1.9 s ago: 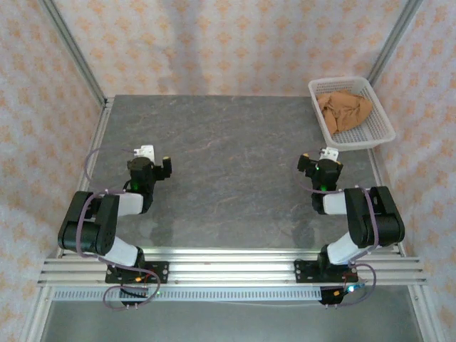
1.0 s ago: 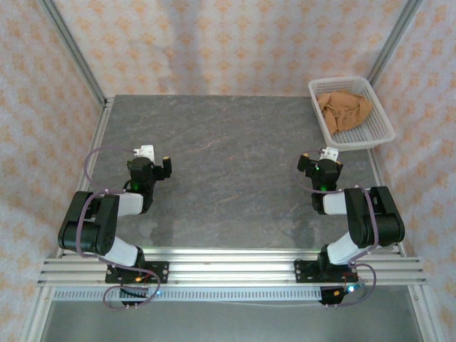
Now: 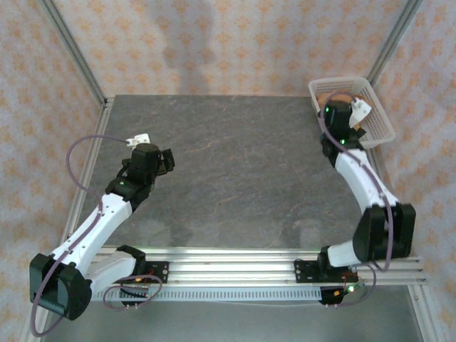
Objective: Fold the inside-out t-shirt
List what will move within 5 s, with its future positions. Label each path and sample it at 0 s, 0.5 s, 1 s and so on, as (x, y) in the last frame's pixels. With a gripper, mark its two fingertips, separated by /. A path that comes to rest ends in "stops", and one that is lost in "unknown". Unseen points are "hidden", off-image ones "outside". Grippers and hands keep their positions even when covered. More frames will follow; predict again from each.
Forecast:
orange-brown t-shirt: (343, 110) (343, 110) (343, 110) (342, 106) (334, 103) (290, 123) (233, 168) (233, 168) (233, 168) (234, 165) (236, 161)
robot's left gripper: (137, 159)/(164, 153) (156, 159)/(180, 152) (163, 166)/(184, 158) (157, 166)/(178, 158) (153, 168)/(173, 160) (156, 168)/(176, 161) (167, 184)/(184, 177) (190, 207)/(204, 202) (206, 203)/(220, 200) (203, 189)/(204, 189) (143, 133)/(143, 133)
robot's right gripper: (334, 108)/(355, 126) (334, 108)/(342, 123) (333, 120)/(333, 120) (351, 85)/(351, 85) (349, 33)/(349, 33) (276, 33)/(276, 33) (241, 109)/(256, 115) (252, 174)/(265, 176) (250, 184)/(262, 187) (257, 183)/(257, 183) (301, 128)/(301, 128)

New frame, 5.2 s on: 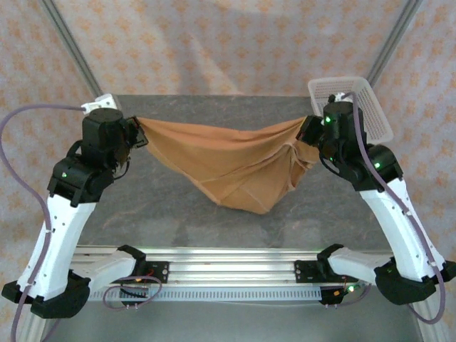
orange-brown t-shirt: (237, 160) (239, 166) (241, 172) (243, 178) stops
robot's left gripper: (132, 122)/(133, 122) (177, 129)/(189, 128) (193, 179)/(203, 178) (202, 193)/(210, 192) (206, 185)/(207, 185) (204, 177)/(204, 177) (200, 180)/(208, 179) (196, 193)/(205, 192) (199, 193)/(208, 192) (203, 190)/(204, 190) (202, 180)/(208, 180)
robot's right gripper: (307, 122)/(307, 122) (283, 125)/(296, 131) (287, 164)/(301, 169) (284, 167)/(298, 172) (287, 170)/(300, 175) (281, 159)/(293, 164) (285, 161)/(287, 162) stops

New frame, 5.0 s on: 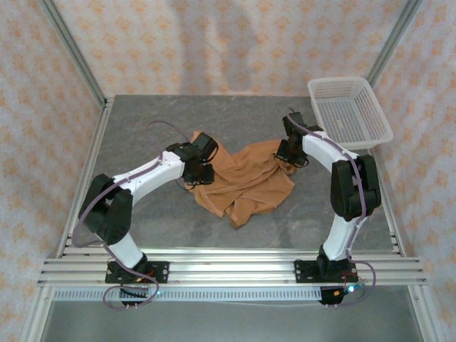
orange-brown t-shirt: (242, 178) (242, 178) (242, 178) (242, 178) (239, 163) (230, 140) (224, 126) (233, 153) (242, 181) (241, 184) (234, 173)
robot's left gripper: (202, 180)/(207, 180) (199, 188)/(206, 188) (200, 190)/(207, 190) (204, 187)/(205, 187) (189, 134)/(189, 134) (121, 74)/(122, 74) (85, 87)/(86, 86) (148, 90)/(149, 90) (164, 134)/(178, 128) (200, 164)/(211, 160) (174, 167)/(185, 161)
robot's right gripper: (286, 159)/(287, 160) (286, 159)/(287, 159) (286, 159)/(287, 160) (286, 159)/(287, 159) (296, 136)/(296, 136) (332, 69)/(332, 69) (356, 80)/(356, 80) (303, 65)/(303, 65) (268, 110)/(284, 118) (279, 180)/(293, 187) (256, 128)/(267, 135)

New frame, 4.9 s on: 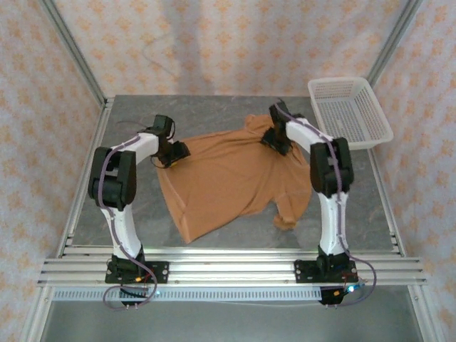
orange-brown t-shirt: (234, 174) (234, 169) (233, 165) (233, 165) (231, 165) (227, 167) stops
robot's left gripper: (176, 162)/(187, 157) (209, 199)/(222, 195) (185, 156)/(196, 150) (163, 139)/(174, 131) (159, 119)/(159, 118) (124, 131)/(146, 125) (178, 165)/(196, 161) (189, 181)/(206, 178) (200, 185)/(218, 187) (228, 199)/(245, 219) (237, 189)/(251, 208)
robot's right gripper: (265, 145)/(278, 152) (227, 114)/(238, 123) (253, 131)/(265, 138) (238, 178)/(250, 182) (245, 179)/(256, 184) (247, 183)/(259, 186) (258, 202)/(269, 203) (262, 212)/(271, 212) (266, 204)/(266, 204) (266, 192)/(266, 192) (266, 188)/(266, 188)

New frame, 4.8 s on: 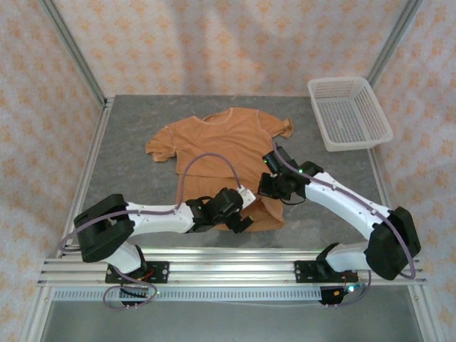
orange-brown t-shirt: (227, 166) (228, 164) (229, 162) (230, 157) (229, 156) (232, 155) (234, 153) (236, 152) (229, 151) (222, 150) (230, 138)
robot's left gripper: (234, 196)/(249, 217) (226, 183)/(236, 194) (207, 178)/(208, 178) (244, 166)/(244, 166) (253, 161)/(254, 161) (253, 150)/(254, 150) (255, 131)/(255, 131) (240, 129)/(240, 129) (244, 130)/(245, 130) (227, 119)/(228, 118) (195, 134)/(195, 133)
robot's right gripper: (264, 191)/(264, 191) (278, 183)/(278, 183) (290, 181)/(290, 181) (291, 144)/(295, 146) (264, 184)/(264, 184) (231, 166)/(232, 167) (212, 117)/(222, 130) (244, 144)/(254, 155) (217, 141)/(231, 154) (222, 149)/(222, 150) (242, 121)/(242, 121)

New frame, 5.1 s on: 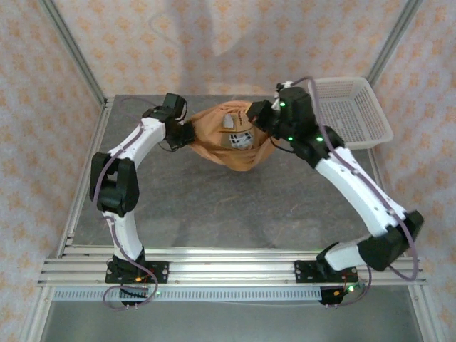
orange-brown t-shirt: (232, 135) (233, 160) (229, 178) (229, 177) (232, 173) (234, 165) (224, 135) (237, 156) (242, 164) (244, 166) (243, 162)
robot's left gripper: (190, 141)/(191, 141) (189, 157)/(189, 156) (217, 150)/(230, 148) (233, 161)/(246, 162) (247, 141)/(247, 141) (245, 126)/(246, 126) (222, 96)/(223, 96) (249, 123)/(250, 123) (247, 134)/(247, 134) (244, 134)/(244, 134) (221, 161)/(237, 159)
robot's right gripper: (249, 110)/(249, 110) (255, 115)/(255, 115) (243, 147)/(243, 147) (243, 142)/(243, 142) (262, 146)/(272, 156) (261, 165)/(263, 167) (279, 162)/(282, 165) (264, 138)/(275, 151) (268, 146)/(276, 156) (260, 154)/(260, 154) (266, 150)/(266, 150)

